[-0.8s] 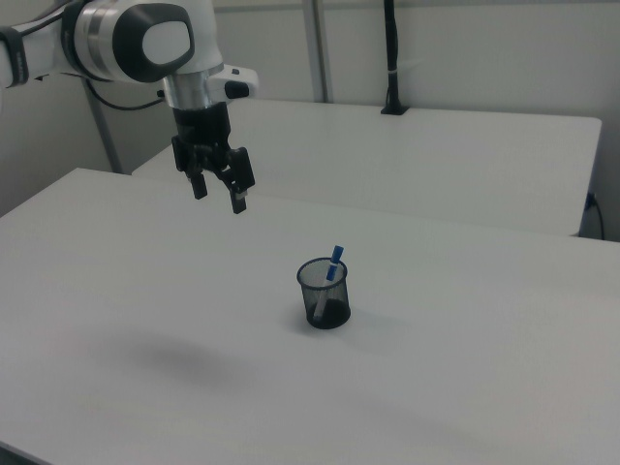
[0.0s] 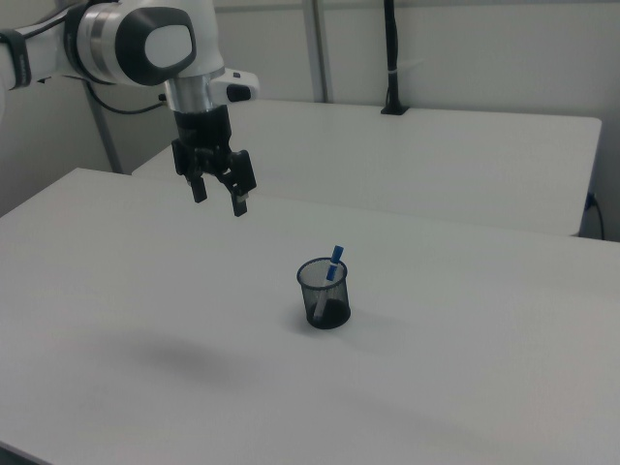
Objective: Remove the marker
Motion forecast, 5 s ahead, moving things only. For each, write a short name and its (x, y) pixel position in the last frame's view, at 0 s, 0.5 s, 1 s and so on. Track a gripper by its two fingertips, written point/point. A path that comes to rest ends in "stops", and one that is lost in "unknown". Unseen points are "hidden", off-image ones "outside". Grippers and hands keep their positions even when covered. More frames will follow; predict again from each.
blue and white marker: (327, 284) (327, 284) (327, 284) (327, 284) (327, 284) (327, 284) (332, 257) (336, 229) (327, 214) (257, 258) (187, 301)
gripper: (241, 213)/(204, 201) (240, 229)/(203, 218) (274, 220)/(239, 208) (328, 232)/(298, 219) (346, 248)/(321, 237) (348, 252)/(329, 244) (344, 257)/(334, 253) (351, 235)/(345, 233) (346, 164)/(339, 161) (261, 195)/(254, 192) (193, 274)/(187, 272)

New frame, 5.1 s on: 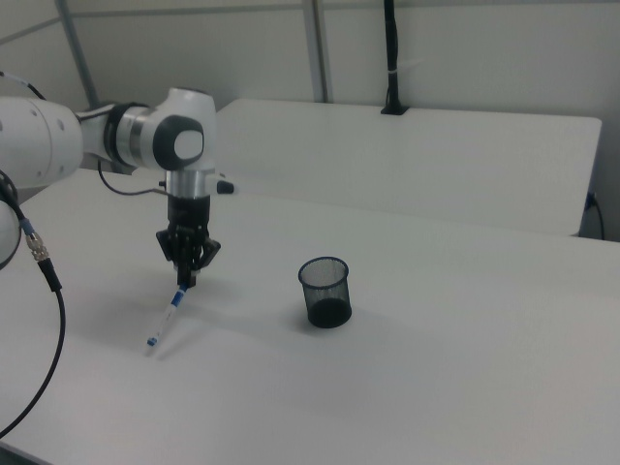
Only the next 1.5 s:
blue and white marker: (170, 312) (163, 325) (156, 329) (152, 328)
gripper: (190, 287)/(184, 285) (185, 303)/(174, 301) (197, 301)/(174, 296) (237, 226)/(199, 218)

